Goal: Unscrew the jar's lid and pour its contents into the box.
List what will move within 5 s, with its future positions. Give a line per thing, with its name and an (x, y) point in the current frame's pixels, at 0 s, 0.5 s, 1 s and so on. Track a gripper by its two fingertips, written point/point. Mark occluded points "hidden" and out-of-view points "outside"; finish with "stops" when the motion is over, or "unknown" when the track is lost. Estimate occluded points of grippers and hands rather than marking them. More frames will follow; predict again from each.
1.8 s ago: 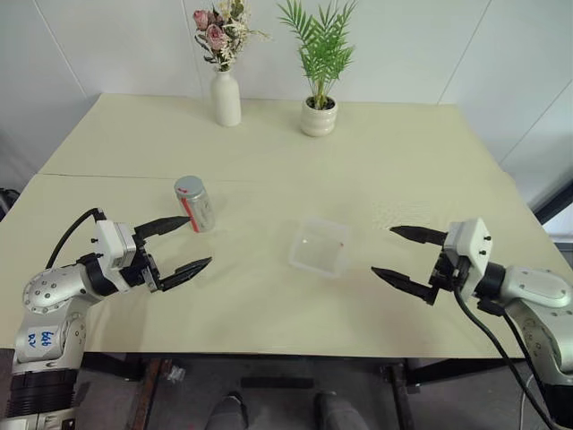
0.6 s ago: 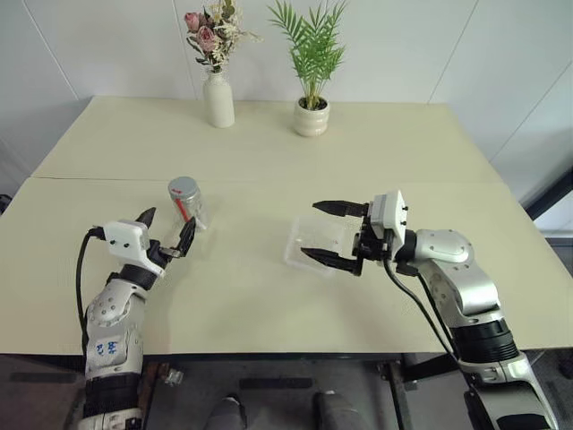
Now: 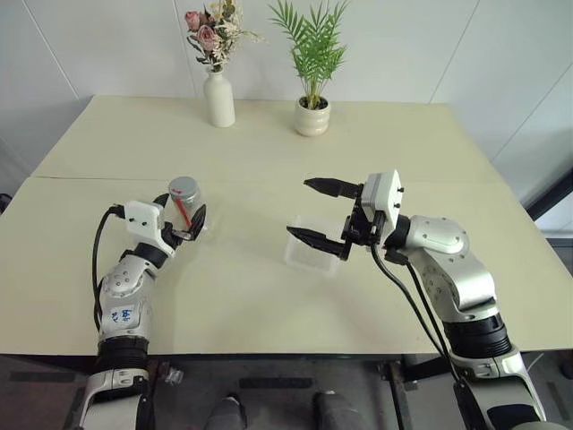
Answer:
silver jar with red stripe: (190, 206) (192, 205) (223, 208) (251, 211) (264, 215) (266, 236) (267, 233) (269, 231) (269, 230) (274, 240) (281, 255)
gray lid with red mark: (183, 188) (186, 189) (218, 189) (247, 189) (261, 194) (264, 213) (265, 211) (266, 209) (266, 207) (270, 218) (276, 232)
left gripper: (169, 193)/(205, 204) (177, 188)/(209, 197) (212, 189)/(237, 202) (242, 189)/(263, 206) (256, 194)/(278, 214) (261, 212)/(278, 236) (262, 210)/(278, 233) (263, 209)/(278, 230) (263, 207)/(278, 229) (268, 215)/(282, 242) (275, 225)/(286, 260)
right gripper: (304, 182)/(286, 228) (304, 178)/(285, 223) (276, 173)/(254, 216) (254, 170)/(230, 209) (261, 172)/(235, 205) (274, 175)/(249, 211) (272, 181)/(248, 213) (271, 187)/(247, 216) (268, 190)/(248, 216) (266, 201)/(256, 229) (264, 216)/(267, 249)

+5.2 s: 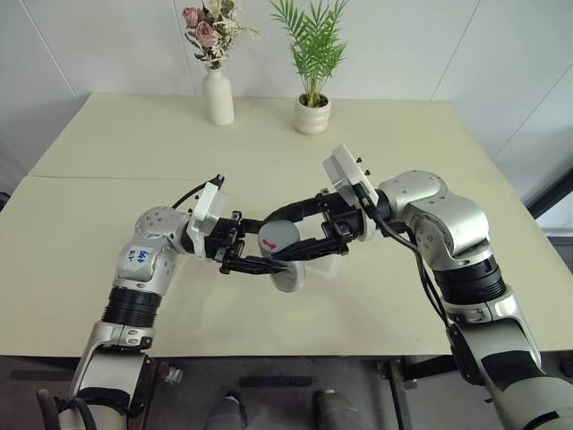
silver jar with red stripe: (284, 261) (278, 267) (272, 260) (268, 258) (274, 253) (272, 252) stops
gray lid with red mark: (278, 238) (278, 245) (270, 238) (265, 235) (271, 231) stops
left gripper: (278, 229)/(287, 268) (278, 237)/(286, 273) (269, 233)/(277, 266) (264, 231)/(274, 263) (269, 227)/(278, 259) stops
right gripper: (263, 221)/(271, 257) (263, 227)/(273, 281) (264, 213)/(270, 267) (263, 204)/(260, 254) (256, 202)/(241, 245) (267, 202)/(254, 244) (278, 202)/(266, 243) (335, 195)/(317, 229) (281, 196)/(267, 239) (267, 198)/(251, 241) (260, 198)/(244, 239)

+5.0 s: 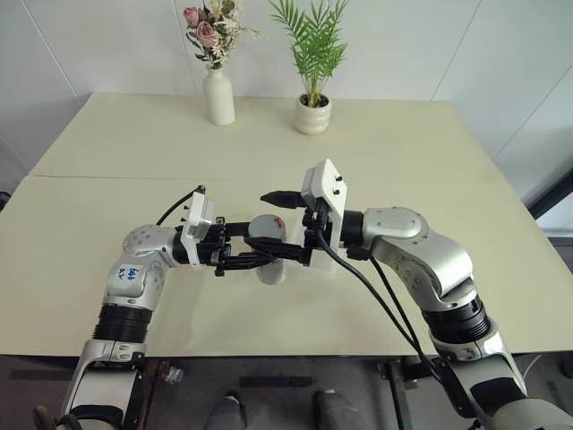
right gripper: (260, 198)/(244, 239) (274, 197)/(258, 239) (290, 194)/(275, 235) (321, 186)/(303, 222) (290, 190)/(278, 234) (264, 202)/(249, 243) (264, 201)/(246, 239) (269, 201)/(252, 240) (274, 202)/(259, 242) (278, 203)/(265, 243) (288, 205)/(274, 243)

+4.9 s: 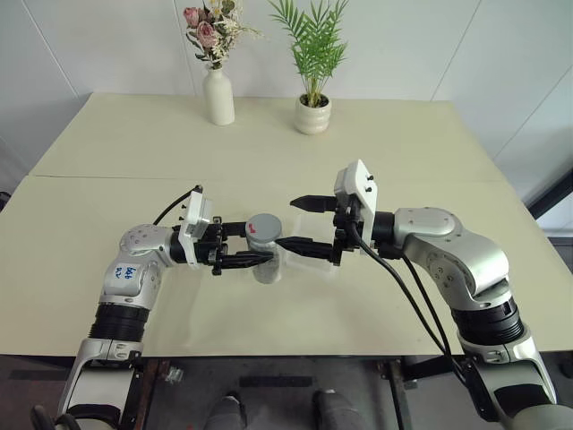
silver jar with red stripe: (266, 252) (266, 253) (266, 252) (266, 252) (266, 251) (261, 246) (260, 269) (261, 262) (262, 246) (261, 235) (258, 227)
gray lid with red mark: (263, 228) (263, 228) (264, 228) (264, 228) (263, 228) (258, 222) (262, 191) (325, 204) (402, 229) (427, 245) (420, 249)
left gripper: (263, 228)/(274, 255) (263, 228)/(274, 255) (263, 228)/(274, 255) (263, 228)/(274, 255) (263, 227)/(274, 255) (258, 222)/(270, 252) (260, 246)/(269, 274) (261, 239)/(270, 268) (260, 223)/(271, 253) (258, 212)/(271, 241) (255, 205)/(267, 233)
right gripper: (289, 203)/(274, 241) (284, 213)/(273, 254) (275, 207)/(262, 245) (266, 209)/(253, 248) (263, 212)/(252, 243) (258, 208)/(246, 235) (263, 177)/(249, 205) (328, 192)/(311, 213) (407, 221)/(386, 232) (433, 233)/(411, 245) (426, 222)/(404, 243)

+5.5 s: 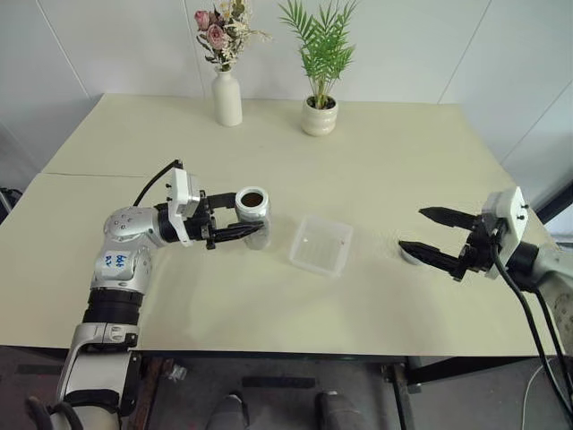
silver jar with red stripe: (254, 219) (272, 175) (293, 136) (330, 120) (359, 159) (371, 156) (326, 129) (243, 135) (181, 170) (154, 187) (145, 191)
gray lid with red mark: (413, 253) (416, 254) (419, 255) (420, 256) (431, 260) (435, 263) (434, 262) (421, 254) (413, 249) stops
larger brown nut: hidden hidden hidden hidden (336, 253) (329, 261) (326, 261) (316, 257) (309, 255) stops
smaller brown nut: hidden hidden hidden hidden (323, 261) (330, 266) (330, 266) (320, 261) (313, 259) stops
left gripper: (252, 197)/(264, 224) (271, 155)/(284, 184) (295, 118)/(307, 149) (335, 118)/(350, 120) (360, 169)/(369, 174) (373, 168)/(381, 175) (330, 122)/(337, 146) (235, 119)/(255, 138) (164, 155)/(193, 164) (135, 175)/(165, 180) (121, 179)/(161, 184)
right gripper: (418, 211)/(397, 242) (410, 208)/(391, 245) (410, 212)/(389, 249) (411, 214)/(386, 249) (405, 211)/(379, 244) (404, 207)/(377, 238) (396, 207)/(372, 239) (392, 211)/(372, 245) (392, 215)/(374, 252) (391, 218)/(374, 255) (388, 219)/(372, 256)

